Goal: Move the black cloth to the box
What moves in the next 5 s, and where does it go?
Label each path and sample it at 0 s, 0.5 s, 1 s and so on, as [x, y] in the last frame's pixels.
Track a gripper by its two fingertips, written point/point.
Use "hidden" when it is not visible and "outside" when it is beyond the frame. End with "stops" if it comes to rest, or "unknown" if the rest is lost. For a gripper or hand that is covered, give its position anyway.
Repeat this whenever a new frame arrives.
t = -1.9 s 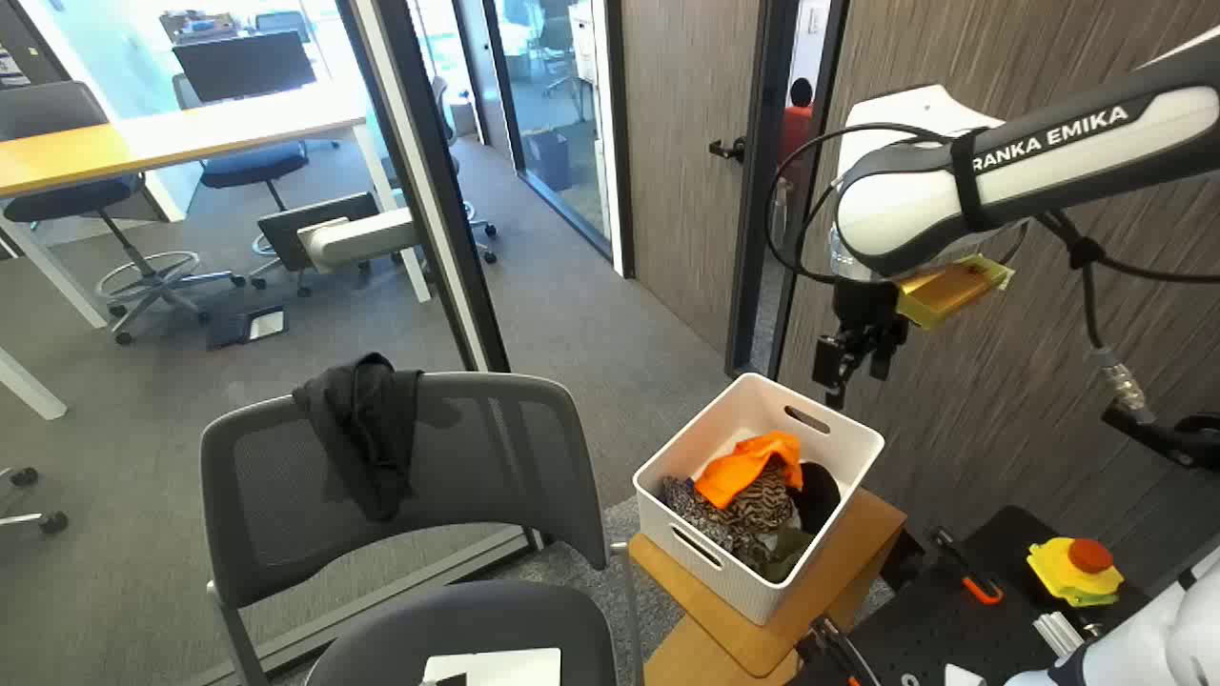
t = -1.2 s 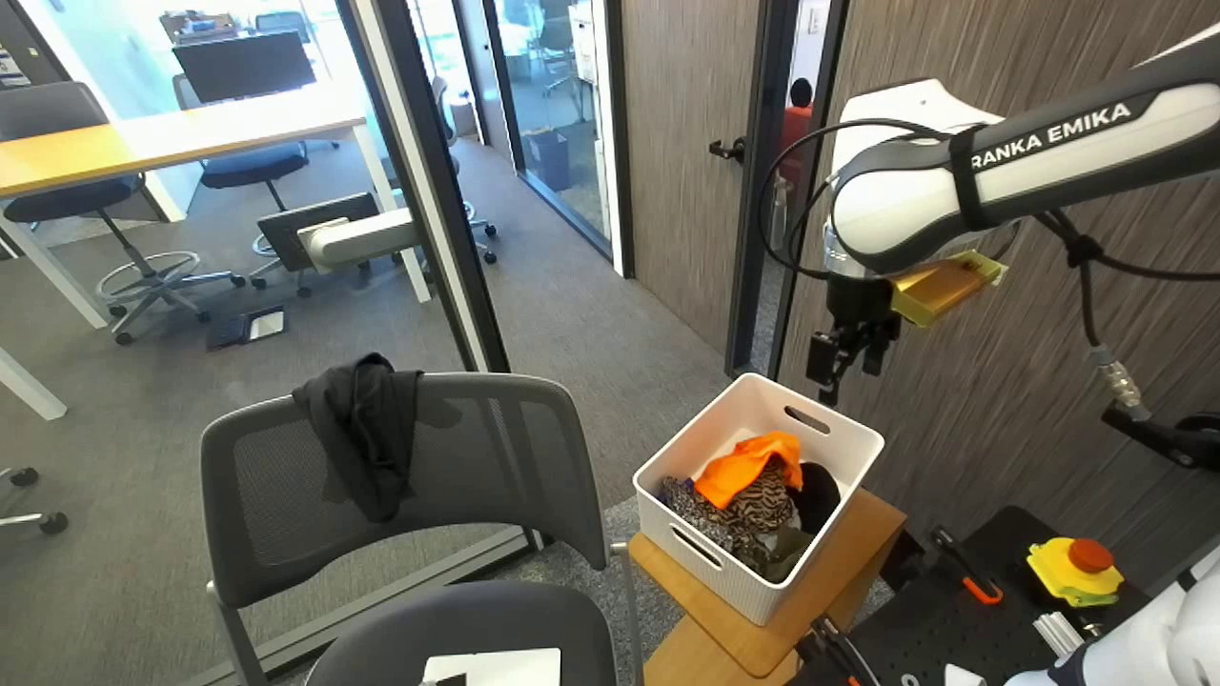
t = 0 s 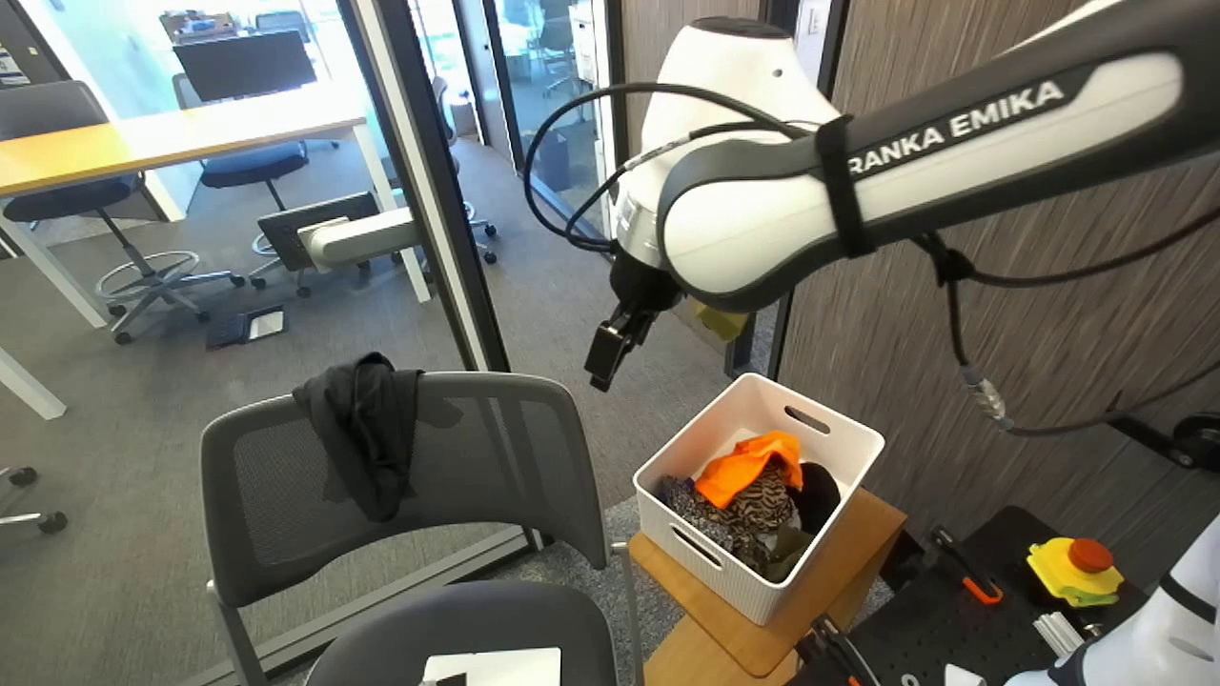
black cloth: [362, 429] [362, 429] [362, 429] [364, 428] [376, 426] [409, 423] [443, 422] [482, 423] [493, 426] [503, 428] [508, 430]
gray mesh-back chair: [419, 537] [419, 537] [419, 537] [421, 537] [430, 537] [453, 537] [475, 537] [498, 534] [504, 534] stops
gripper: [634, 341]/[602, 385] [571, 371]/[543, 410] [553, 393]/[530, 428] [554, 415]/[545, 428] [561, 420]/[556, 427] [585, 433]/[578, 440] [620, 466]/[611, 472] [649, 510]/[640, 517] [664, 536]/[655, 542] [676, 549]/[666, 556] [716, 516]/[682, 536]

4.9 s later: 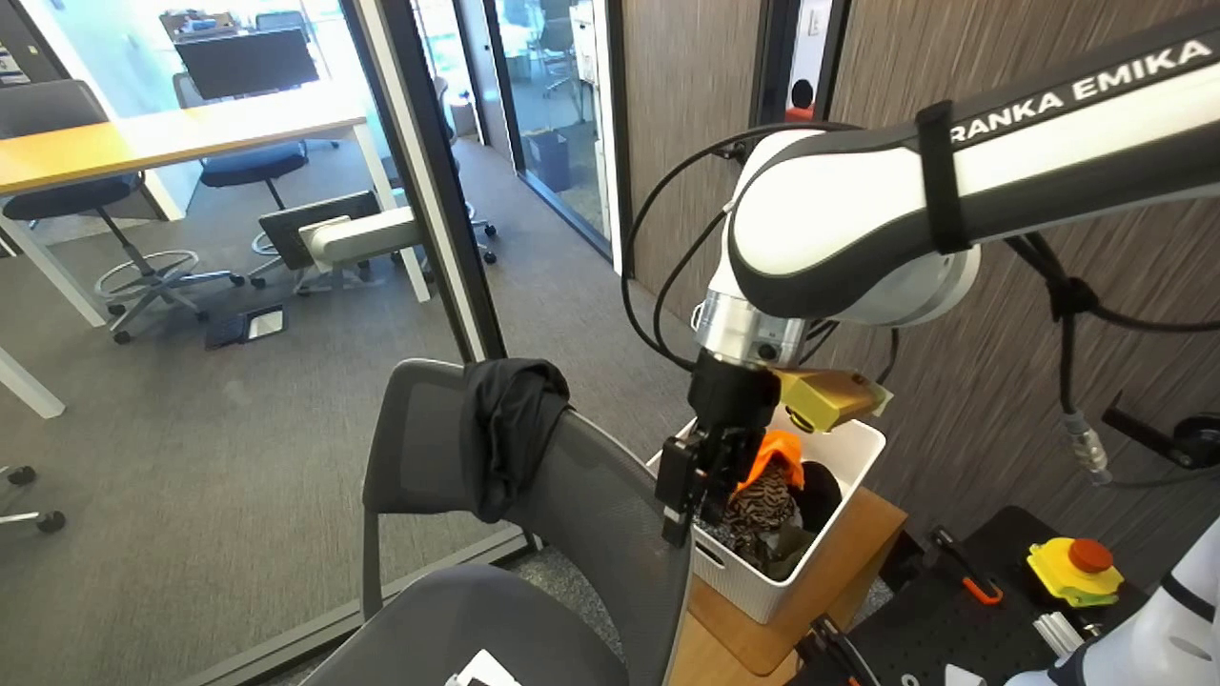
black cloth: [511, 431] [488, 426] [464, 422] [447, 420] [437, 421] [428, 421] [417, 422] [406, 423] [417, 423] [454, 396] [501, 312]
gray mesh-back chair: [513, 534] [500, 534] [487, 535] [477, 536] [469, 537] [463, 537] [455, 537] [448, 537] [455, 537] [476, 535] [494, 532]
gripper: [709, 524]/[677, 543] [757, 416]/[714, 453] [672, 327]/[630, 377] [545, 329]/[506, 388] [462, 370]/[424, 426] [417, 355]/[380, 413] [410, 339]/[375, 397] [423, 355]/[394, 406] [422, 367]/[406, 395] [452, 361]/[439, 381] [491, 247]/[485, 253]

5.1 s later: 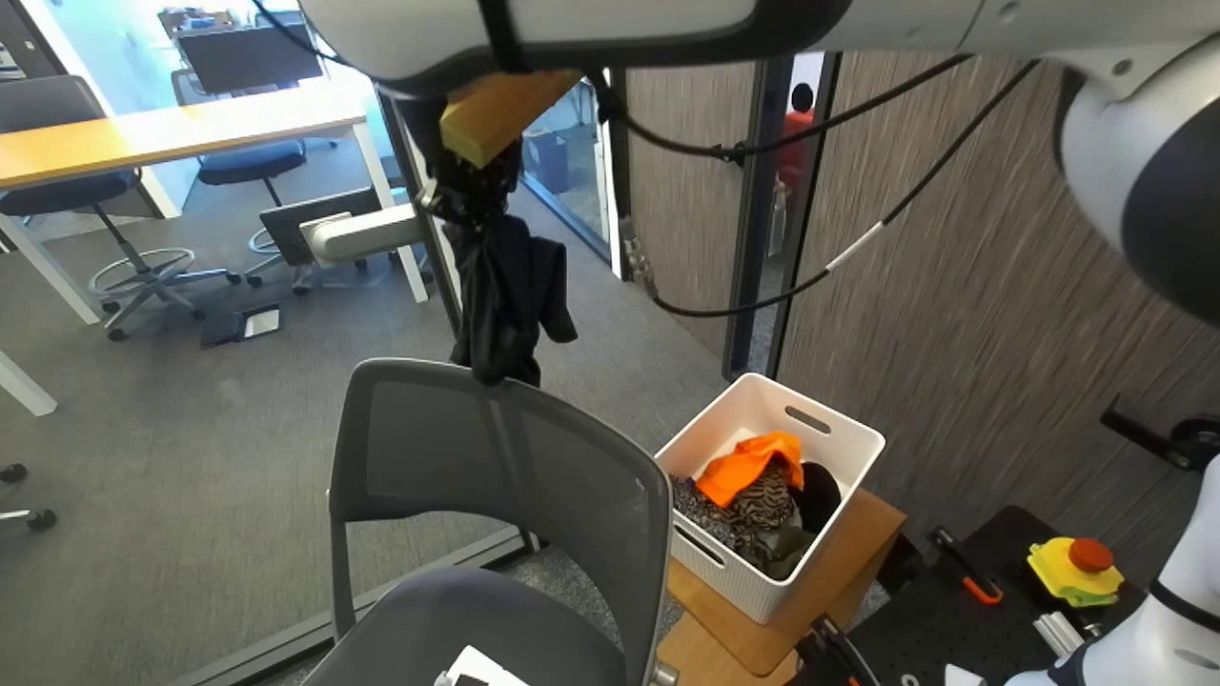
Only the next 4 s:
black cloth: [507, 295] [616, 258] [697, 328] [753, 404] [769, 456] [769, 495] [772, 519] stops
gripper: [501, 231]/[495, 237] [622, 178]/[615, 182] [715, 250]/[709, 253] [762, 349]/[755, 351] [782, 407]/[775, 409] [778, 438]/[768, 439] [792, 433]/[750, 436] [814, 394]/[760, 406] [871, 336]/[824, 367]

